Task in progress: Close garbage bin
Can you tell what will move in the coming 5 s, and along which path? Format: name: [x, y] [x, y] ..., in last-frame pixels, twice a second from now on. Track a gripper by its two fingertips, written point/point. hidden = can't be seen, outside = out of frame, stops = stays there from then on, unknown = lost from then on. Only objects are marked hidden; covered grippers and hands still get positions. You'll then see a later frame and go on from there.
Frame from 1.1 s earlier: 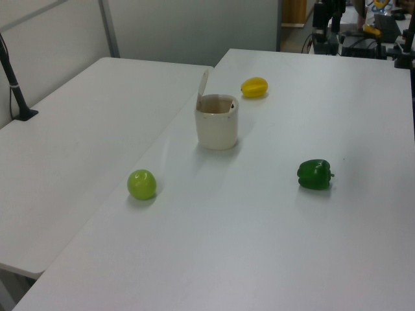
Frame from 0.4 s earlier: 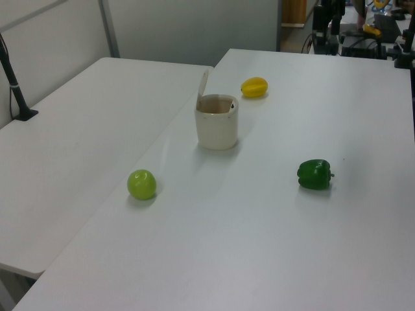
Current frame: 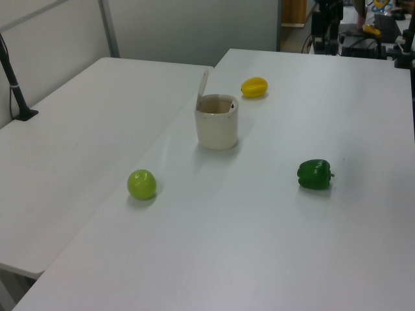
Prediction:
gripper: [333, 39]/[320, 50] [338, 49]/[331, 54] [335, 51]/[334, 52] [303, 41]/[303, 41] [262, 39]/[262, 39] [224, 52]/[224, 52] [212, 49]/[212, 50] [207, 59]/[207, 59] [203, 62]/[203, 62] [202, 66]/[202, 66] [204, 73]/[204, 73]

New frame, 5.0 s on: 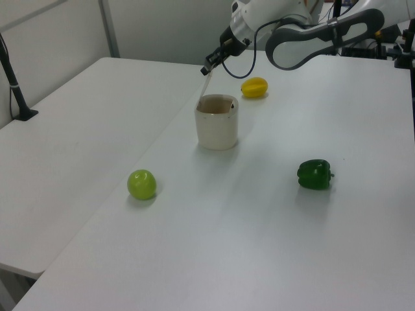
white garbage bin lid: [204, 90] [210, 94] [213, 100] [215, 103] stops
gripper: [204, 72]/[203, 72] [217, 81]/[217, 81] [224, 91]/[224, 91] [227, 100]/[227, 100] [229, 103]/[229, 103] [229, 104]/[229, 104] [228, 103]/[228, 103] [237, 94]/[237, 94] [277, 79]/[269, 85] [316, 61]/[302, 74] [322, 51]/[309, 64]

